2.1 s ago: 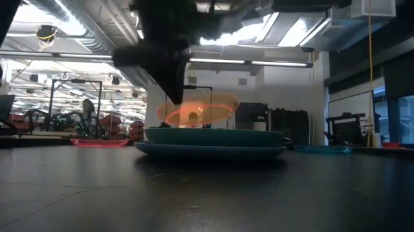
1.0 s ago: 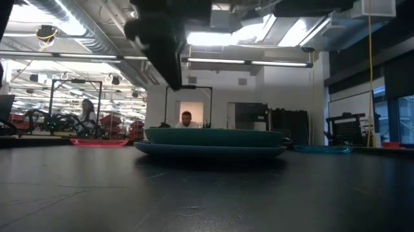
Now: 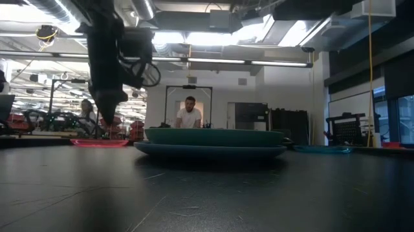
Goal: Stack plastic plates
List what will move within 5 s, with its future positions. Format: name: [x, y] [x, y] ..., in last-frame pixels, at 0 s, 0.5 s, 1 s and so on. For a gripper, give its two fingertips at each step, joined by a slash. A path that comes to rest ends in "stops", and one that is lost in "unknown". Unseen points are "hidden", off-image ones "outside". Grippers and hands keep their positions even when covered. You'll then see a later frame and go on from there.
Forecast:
translucent pink plate: [100, 142] [100, 142] [100, 142] [100, 142] [116, 136] [136, 124] [175, 104] [188, 110] hidden hidden hidden
left gripper: [107, 125]/[111, 124] [114, 132]/[118, 131] [116, 140]/[120, 140] [116, 147]/[119, 146] [125, 133]/[128, 132] [136, 115]/[138, 113] [168, 92]/[171, 89] [177, 95]/[180, 92] [169, 84]/[173, 80] [119, 67]/[142, 49] [78, 69]/[116, 43]
right gripper: [272, 19]/[272, 15] [261, 45]/[261, 41] [254, 58]/[253, 54] [252, 64]/[251, 61] [252, 63]/[251, 59] [252, 62]/[250, 58] [252, 63]/[251, 59] [258, 72]/[256, 68] [271, 91]/[268, 87] [285, 115]/[282, 113] [294, 133]/[288, 129]

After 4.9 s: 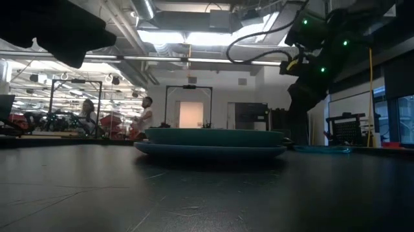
translucent blue plate: [322, 150] [322, 150] [322, 150] [314, 148] [279, 126] [250, 96] [235, 85] [226, 97] hidden hidden hidden
left gripper: [78, 68]/[115, 42] [79, 73]/[119, 45] [81, 74]/[120, 46] [82, 74]/[120, 46] [84, 75]/[123, 47] [84, 75]/[124, 47] [86, 74]/[126, 46] [99, 76]/[138, 48] [129, 85]/[155, 64] [159, 93]/[171, 80] [176, 100]/[183, 92]
right gripper: [291, 129]/[285, 126] [306, 148]/[298, 143] [309, 153]/[306, 150] [301, 147]/[298, 145] [271, 114]/[268, 111] [253, 77]/[251, 73] [244, 68]/[242, 63] [235, 81]/[233, 76] [230, 82]/[227, 76] [225, 83]/[221, 76] [232, 92]/[227, 85]

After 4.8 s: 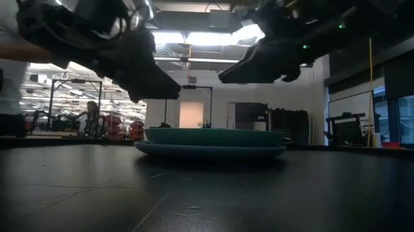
left gripper: [177, 99]/[180, 89] [176, 101]/[186, 97] [157, 120]/[168, 117] [154, 136]/[171, 133] [158, 140]/[169, 138] [161, 141]/[166, 140] [169, 124]/[172, 122] [180, 95]/[183, 92] [185, 105]/[189, 102] [176, 106]/[180, 102] [153, 92]/[156, 89]
right gripper: [222, 83]/[218, 76] [247, 104]/[241, 97] [250, 110]/[244, 104] [250, 111]/[245, 105] [248, 108]/[243, 102] [247, 107]/[243, 100] [251, 104]/[246, 97] [257, 98]/[253, 91] [259, 102]/[255, 94] [265, 94]/[261, 88] [275, 76]/[273, 73]

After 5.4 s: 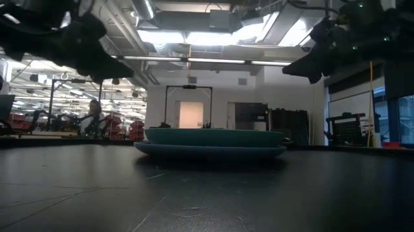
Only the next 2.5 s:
left gripper: [131, 77]/[134, 73] [114, 61]/[117, 57] [108, 57]/[111, 53] [109, 61]/[111, 57] stops
right gripper: [283, 73]/[282, 70] [301, 75]/[299, 72] [313, 78]/[311, 75] [318, 76]/[316, 72] stops

